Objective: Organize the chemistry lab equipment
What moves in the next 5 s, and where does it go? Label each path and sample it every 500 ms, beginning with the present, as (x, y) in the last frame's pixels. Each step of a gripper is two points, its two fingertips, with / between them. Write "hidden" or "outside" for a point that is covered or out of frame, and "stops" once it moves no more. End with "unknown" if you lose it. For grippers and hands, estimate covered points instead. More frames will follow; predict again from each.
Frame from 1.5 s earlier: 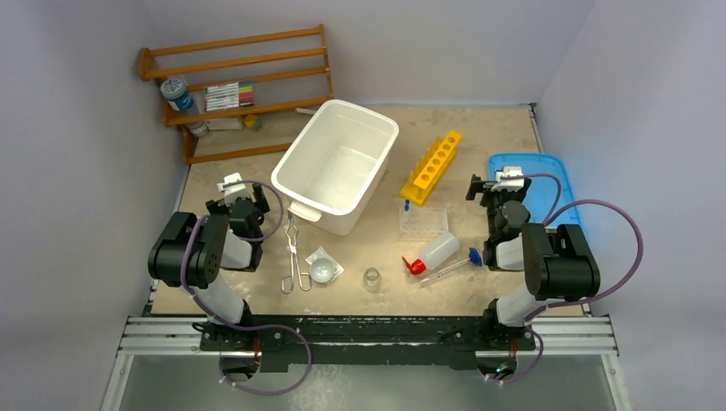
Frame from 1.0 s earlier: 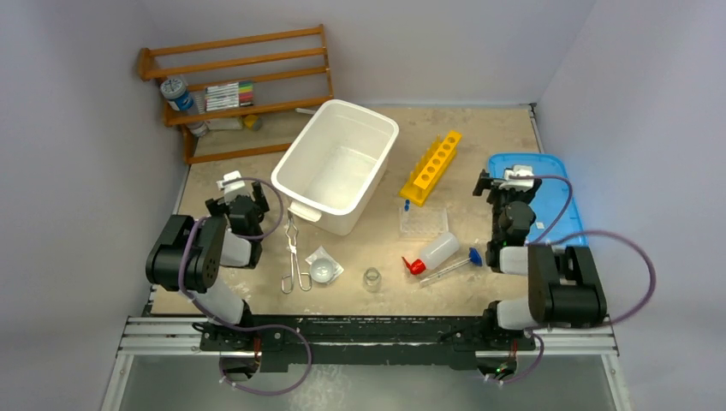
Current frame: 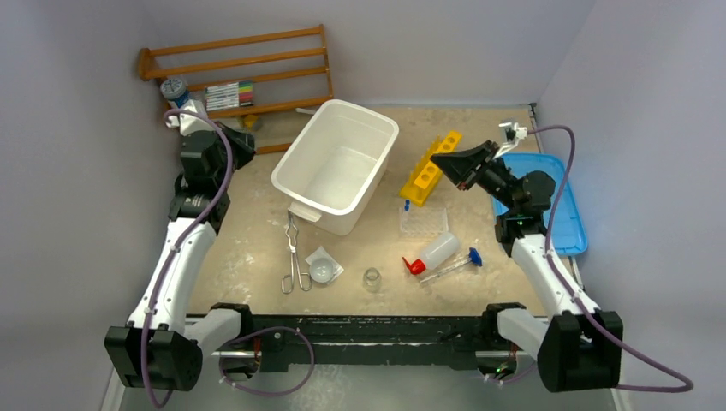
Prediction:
small glass beaker: (372, 278) (372, 278) (372, 278) (372, 278) (372, 278) (372, 278) (373, 278) (376, 270) (364, 217) (343, 159) (343, 124)
robot's left gripper: (251, 134)/(252, 133) (242, 155)/(261, 149) (240, 161)/(258, 155) (237, 163)/(255, 156) (236, 163)/(254, 156) (236, 164)/(253, 157) (235, 165)/(252, 159) (235, 165)/(252, 159) (233, 165)/(250, 159) (241, 164)/(258, 158) (265, 160)/(281, 157)
robot's right gripper: (431, 155)/(431, 155) (380, 193)/(412, 181) (368, 211)/(390, 203) (368, 255)/(387, 246) (372, 263)/(387, 256) (370, 273)/(384, 266) (375, 274)/(386, 268) (379, 268)/(380, 267) (370, 208)/(370, 208) (348, 152)/(349, 152) (348, 117)/(348, 117)

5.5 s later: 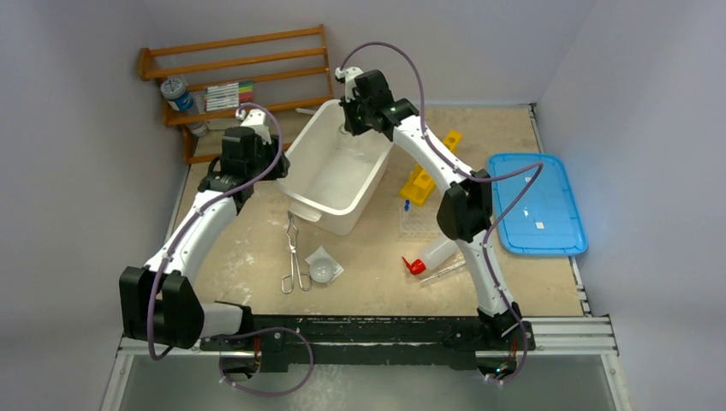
small glass beaker: (345, 132) (336, 145) (329, 157) (325, 171) (326, 183) stops
robot's left gripper: (276, 163)/(288, 162) (288, 169)/(295, 170) (287, 184)/(296, 184) (274, 183)/(302, 183) (261, 175)/(292, 173) (259, 176)/(290, 175) (259, 176)/(290, 174) (257, 173)/(288, 172) (251, 173)/(283, 170) stops
robot's right gripper: (347, 127)/(347, 127) (336, 140)/(337, 140) (333, 147)/(333, 147) (325, 163)/(325, 163) (326, 175)/(326, 175) (323, 176)/(329, 172) (323, 158)/(332, 153) (343, 151)/(353, 144) (321, 259)/(329, 251) (321, 274)/(333, 265) (323, 273)/(335, 266)

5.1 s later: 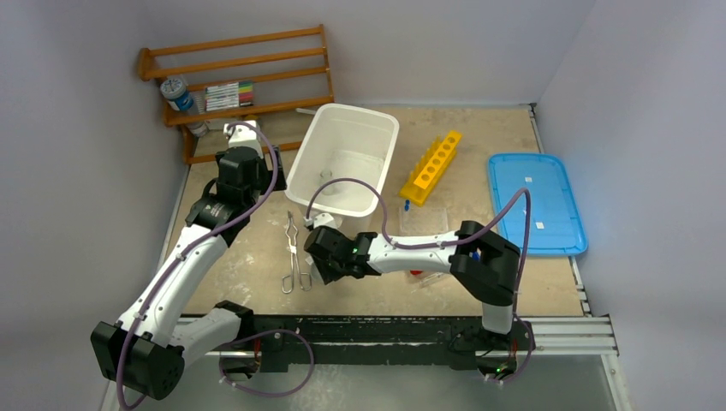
small round white dish: (322, 269) (318, 271) (312, 272) (310, 269) (310, 261) (311, 232) (334, 155) (343, 146) (346, 149) (343, 158) (342, 165)
robot's left gripper: (246, 173)/(279, 169) (247, 174)/(279, 171) (246, 173)/(278, 170) (245, 173)/(277, 170) (242, 175)/(274, 170) (230, 177)/(262, 168) (228, 176)/(260, 167) stops
robot's right gripper: (324, 272)/(335, 266) (321, 269)/(329, 264) (320, 264)/(321, 263) (321, 262)/(321, 262) (319, 250)/(319, 250) (313, 225)/(313, 225) (343, 144)/(343, 144) (353, 128)/(353, 128) (349, 138)/(349, 138) (347, 150)/(347, 150) (345, 160)/(347, 159)

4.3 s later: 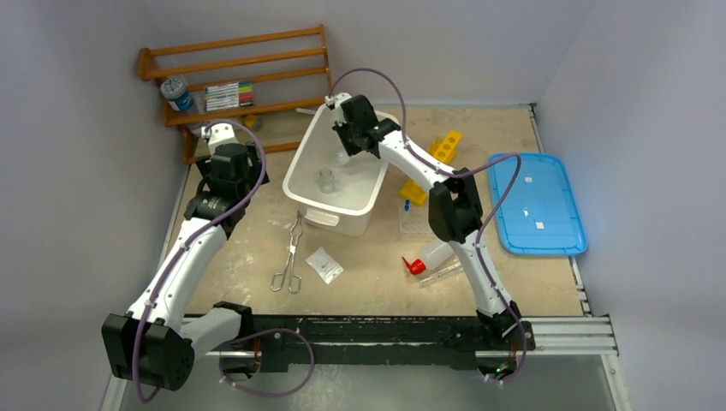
robot's left gripper: (225, 176)/(255, 167) (225, 176)/(255, 167) (225, 176)/(255, 167) (225, 176)/(256, 166) (239, 150)/(273, 144) (369, 171)/(401, 191) (407, 209)/(430, 234) (415, 227)/(437, 251) (419, 236)/(443, 258) (423, 244)/(441, 260) (425, 246)/(440, 260)
robot's right gripper: (348, 147)/(348, 147) (346, 160)/(346, 159) (344, 160)/(350, 156) (344, 133)/(359, 125) (364, 121)/(390, 113) (441, 117)/(474, 121) (466, 132)/(504, 139) (482, 139)/(521, 147) (481, 144)/(519, 151) stops

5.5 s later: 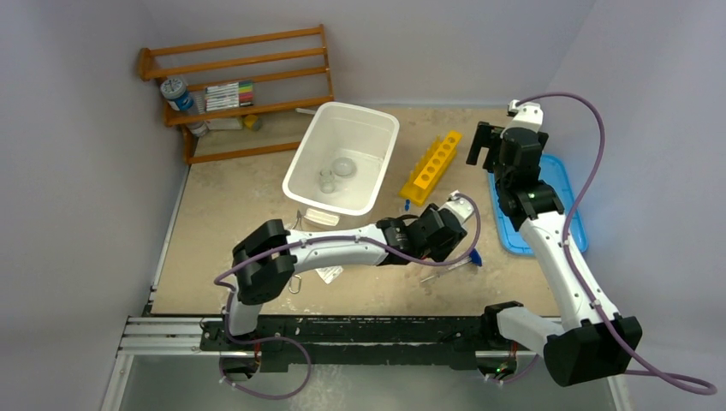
wash bottle with red cap: hidden hidden hidden (354, 156) (359, 168) (361, 176) (362, 180) stops
robot's left gripper: (431, 233)/(446, 246) (419, 184)/(438, 196) (356, 136)/(377, 142) (336, 141)/(356, 145) (351, 162)/(369, 166) (356, 174)/(373, 178) (355, 179)/(372, 182) (352, 174)/(376, 179) (353, 164)/(379, 168) (322, 113)/(356, 112) (273, 161)/(302, 156)
robot's right gripper: (479, 145)/(517, 151) (490, 144)/(528, 154) (493, 141)/(531, 151) (489, 144)/(527, 153) (485, 145)/(522, 153) (482, 147)/(518, 154) (480, 147)/(516, 154) (478, 149)/(514, 156) (478, 148)/(514, 155) (466, 143)/(498, 145) (407, 165)/(415, 163)

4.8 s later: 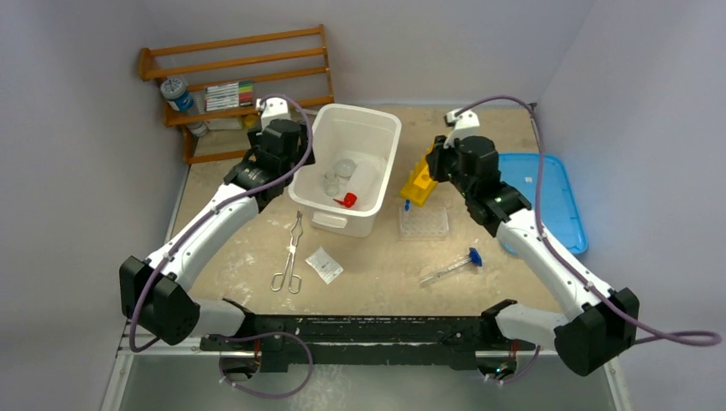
small white packet: (324, 265) (324, 265) (324, 265) (324, 265) (324, 265) (324, 265) (324, 265) (324, 265) hidden hidden (320, 238)
robot's left gripper: (275, 151)/(305, 146) (271, 169)/(293, 162) (281, 179)/(301, 172) (276, 182)/(298, 175) (261, 166)/(285, 156) (257, 161)/(282, 152) (249, 161)/(275, 153) stops
robot's right gripper: (429, 155)/(434, 154) (388, 169)/(408, 164) (386, 170)/(397, 167) (379, 162)/(405, 155) (381, 189)/(413, 170) (342, 261)/(366, 235) (331, 274)/(353, 249) (316, 275)/(338, 250) (314, 278)/(333, 256) (322, 271)/(326, 265) (321, 253)/(325, 249)

